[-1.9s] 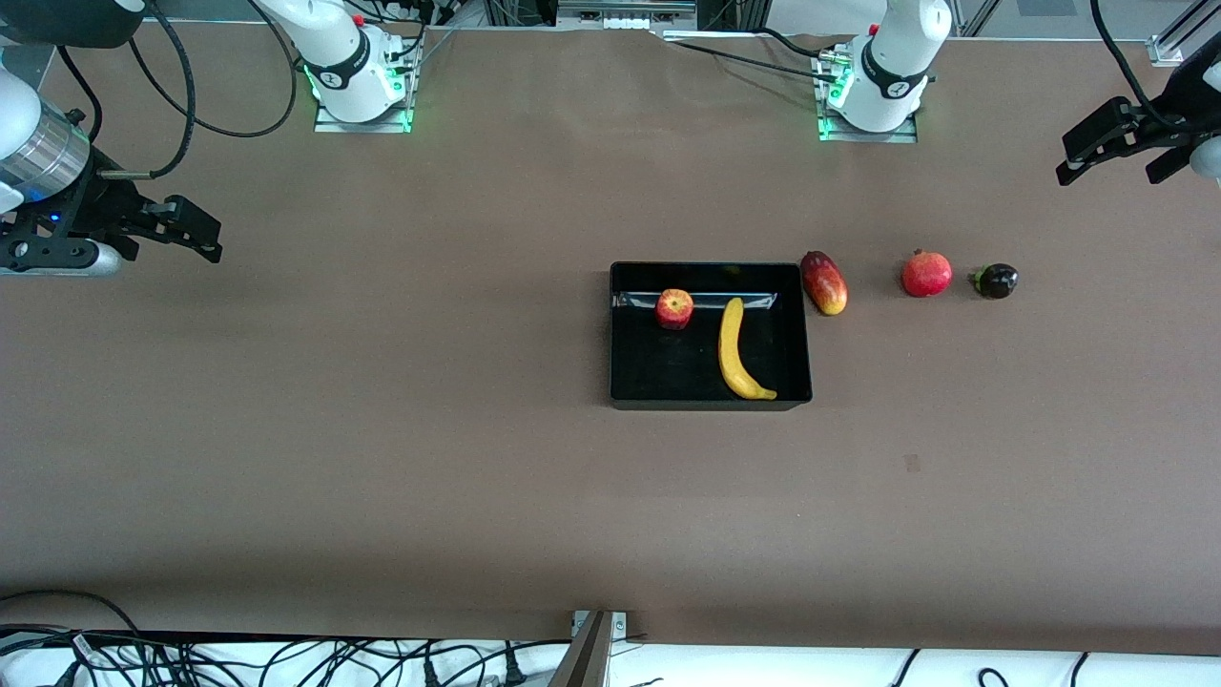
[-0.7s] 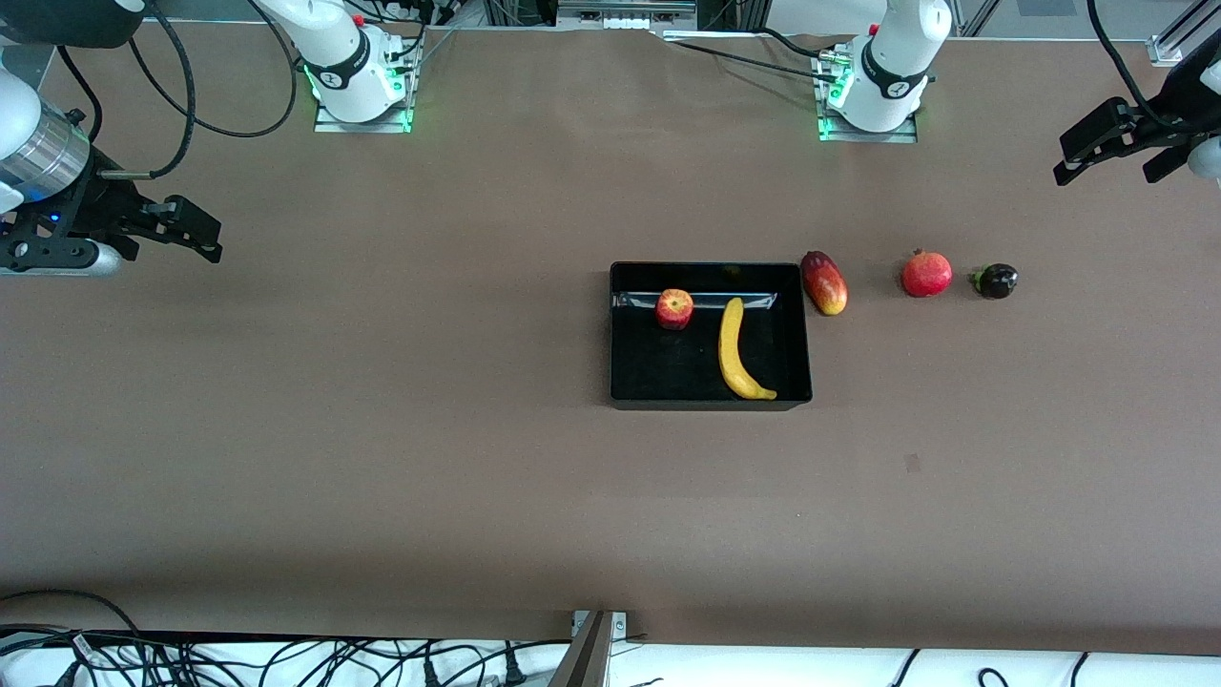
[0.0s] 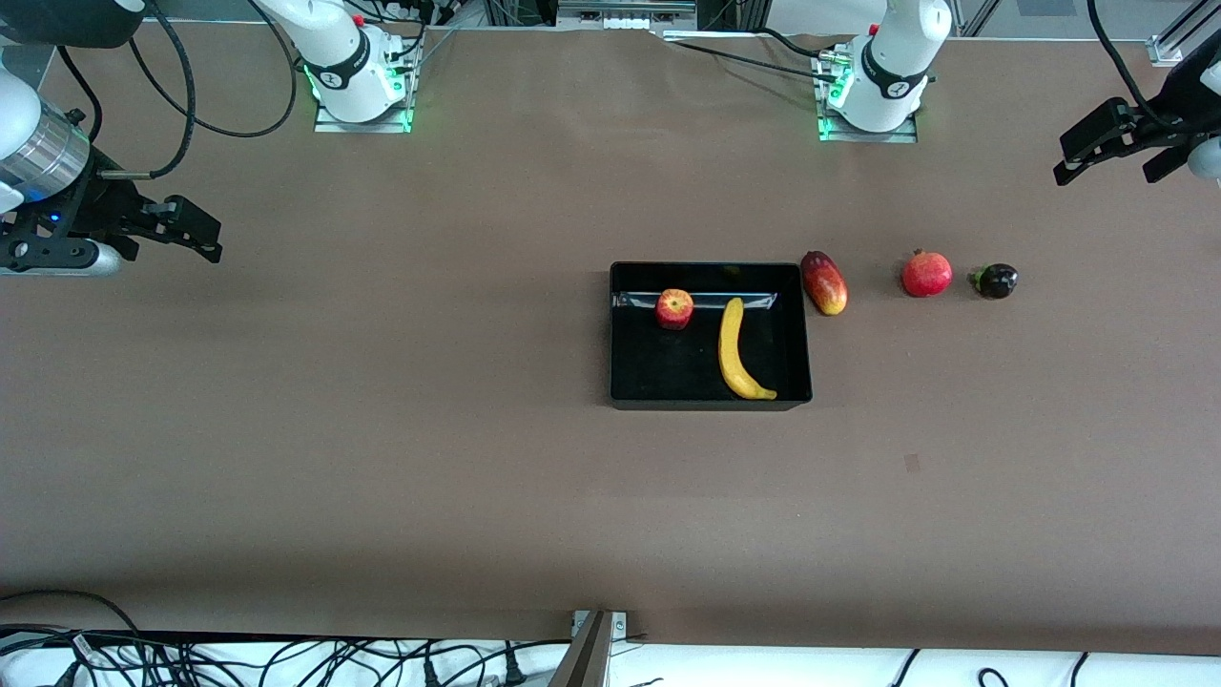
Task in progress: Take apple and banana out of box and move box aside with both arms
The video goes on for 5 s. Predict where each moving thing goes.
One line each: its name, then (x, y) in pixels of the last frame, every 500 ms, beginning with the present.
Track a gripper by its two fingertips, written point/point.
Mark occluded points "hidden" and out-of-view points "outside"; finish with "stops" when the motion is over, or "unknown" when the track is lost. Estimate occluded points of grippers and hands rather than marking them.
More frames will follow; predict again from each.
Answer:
red and yellow apple: (674, 307) (674, 307) (674, 307) (674, 307) (674, 307) (674, 307) hidden hidden hidden hidden (897, 317)
robot's left gripper: (1054, 182)/(1137, 179) (988, 233)/(1060, 215) (839, 320)/(895, 289) (740, 359)/(782, 323) (682, 351)/(720, 317) (661, 338)/(699, 307) (657, 327)/(694, 296) (657, 328)/(693, 298) (660, 325)/(688, 302) (705, 325)/(738, 299) (880, 333)/(923, 316)

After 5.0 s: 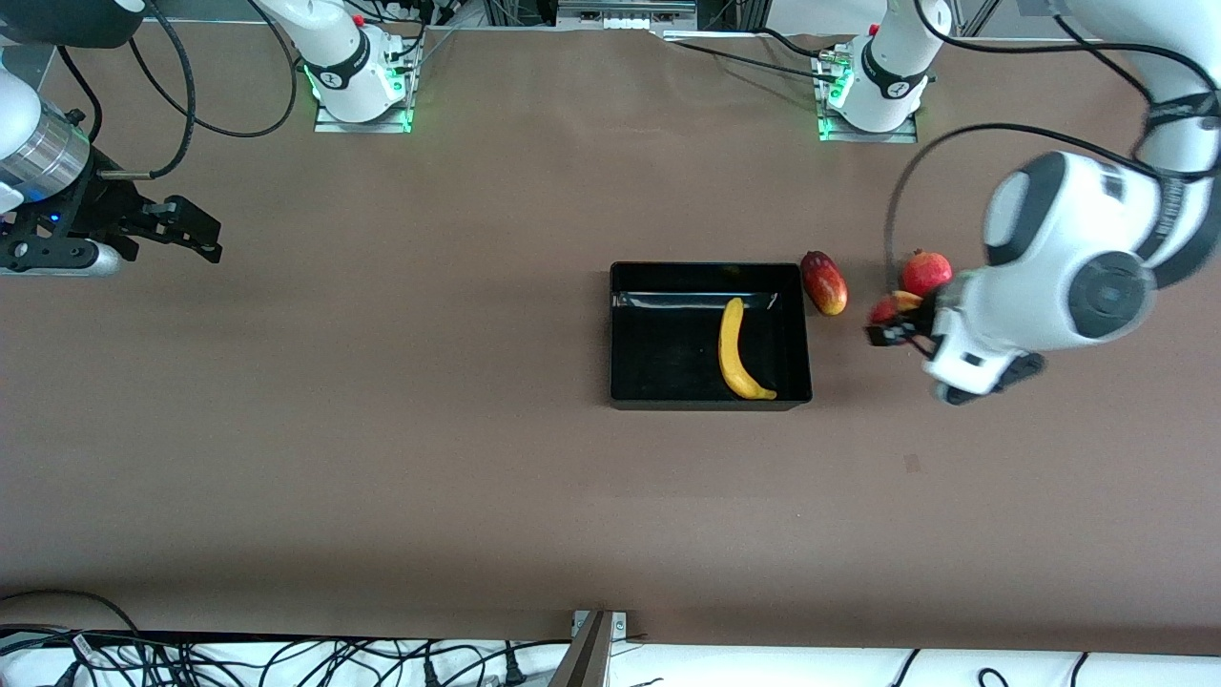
red and yellow apple: (893, 315) (997, 378) (988, 439) (987, 447) stops
robot's left gripper: (872, 331)/(915, 314) (976, 385)/(1020, 377) (969, 447)/(1008, 438) (967, 458)/(1005, 451) (961, 451)/(1012, 443) (876, 409)/(928, 387) (744, 371)/(790, 344) (723, 369)/(765, 342) (714, 369)/(754, 343) (713, 373)/(746, 351) (726, 362)/(741, 352)

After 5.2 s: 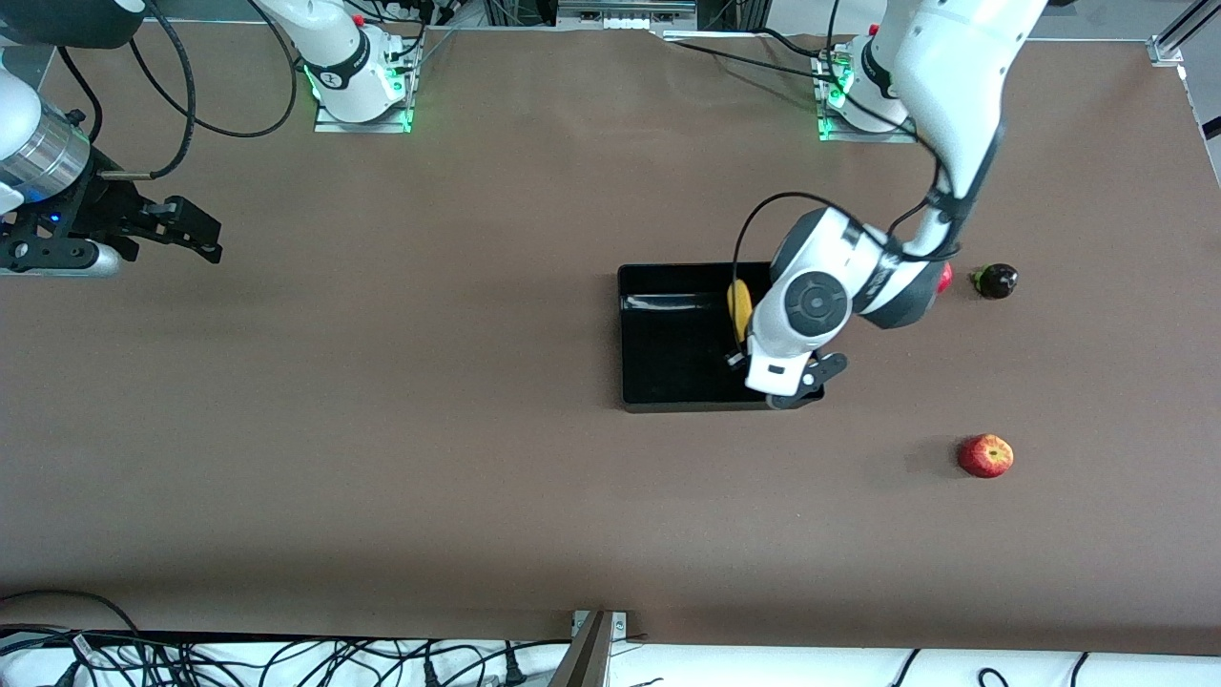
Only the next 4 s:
yellow banana: (750, 332) (868, 312) (1028, 345) (1078, 409) (1055, 441) stops
robot's left gripper: (745, 356)/(761, 346) (844, 334)/(864, 326) (1017, 360)/(1040, 359) (1050, 423)/(1071, 424) (1033, 447)/(1053, 448) (1032, 454)/(1052, 455) (1035, 447)/(1083, 448) (1096, 364)/(1160, 361) (1078, 265)/(1158, 272)

